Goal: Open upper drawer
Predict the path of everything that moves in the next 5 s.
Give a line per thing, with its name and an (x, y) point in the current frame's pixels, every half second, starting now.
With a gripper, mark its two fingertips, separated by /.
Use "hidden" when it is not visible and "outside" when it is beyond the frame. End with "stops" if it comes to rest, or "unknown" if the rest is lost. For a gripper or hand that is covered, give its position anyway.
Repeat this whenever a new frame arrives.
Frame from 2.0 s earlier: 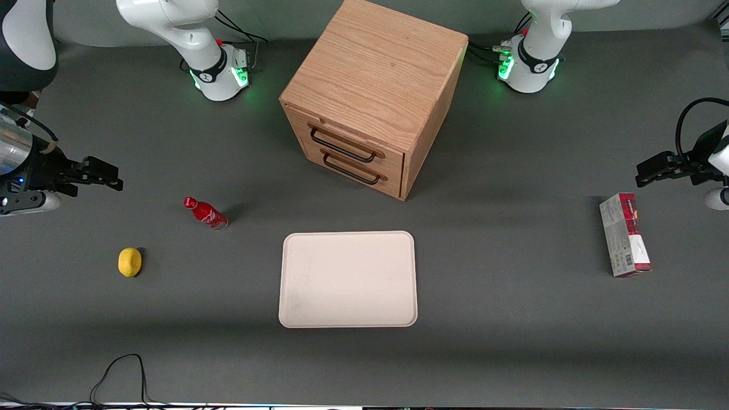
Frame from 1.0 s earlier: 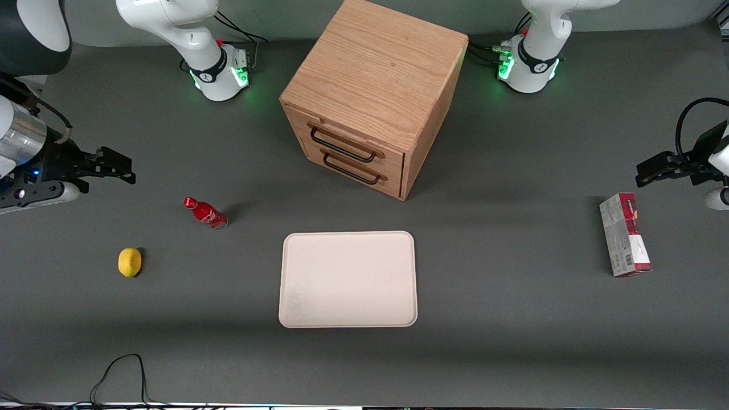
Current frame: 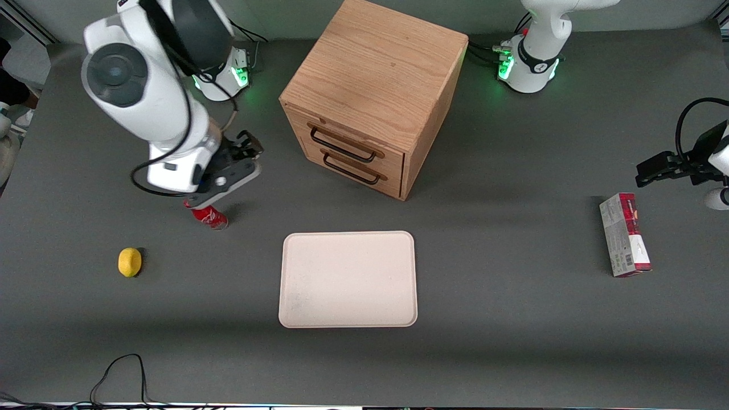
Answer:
gripper: (219, 186)/(255, 163) (270, 185)/(294, 152) (297, 185)/(317, 152) (313, 180)/(330, 147) (320, 178)/(337, 146) (327, 176)/(342, 143) (330, 174)/(345, 142) (330, 177)/(344, 145) (328, 179)/(342, 147) (326, 184)/(340, 153) (321, 192)/(336, 160)

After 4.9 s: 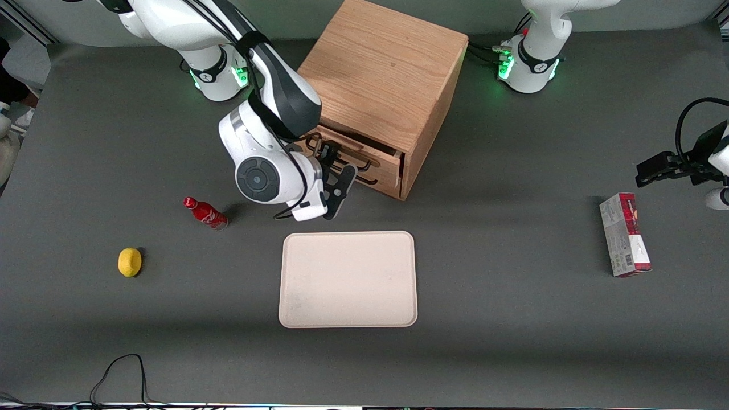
wooden upper drawer: (363, 113) (360, 119) (355, 126) (352, 132) (350, 135) (347, 140) (344, 145) (341, 150) (337, 156) (333, 163) (330, 169)
gripper: (323, 188)/(338, 156) (318, 196)/(334, 165) (313, 203)/(330, 172) (307, 209)/(324, 178) (306, 214)/(323, 183) (303, 221)/(321, 191) (300, 227)/(318, 197) (295, 232)/(314, 202) (289, 241)/(308, 210) (284, 248)/(304, 218) (280, 256)/(300, 226)

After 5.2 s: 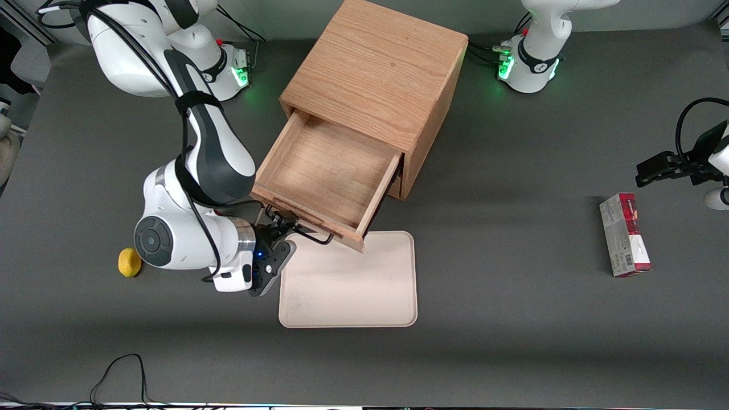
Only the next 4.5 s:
wooden upper drawer: (329, 171) (326, 176) (323, 181) (320, 186) stops
gripper: (279, 258)/(300, 228) (275, 265)/(297, 236) (271, 272)/(293, 244) (265, 277)/(288, 249) (262, 278)/(285, 249) (246, 273)/(269, 244) (209, 258)/(234, 227) (141, 210)/(176, 187) (118, 175)/(155, 165) (102, 181)/(141, 171)

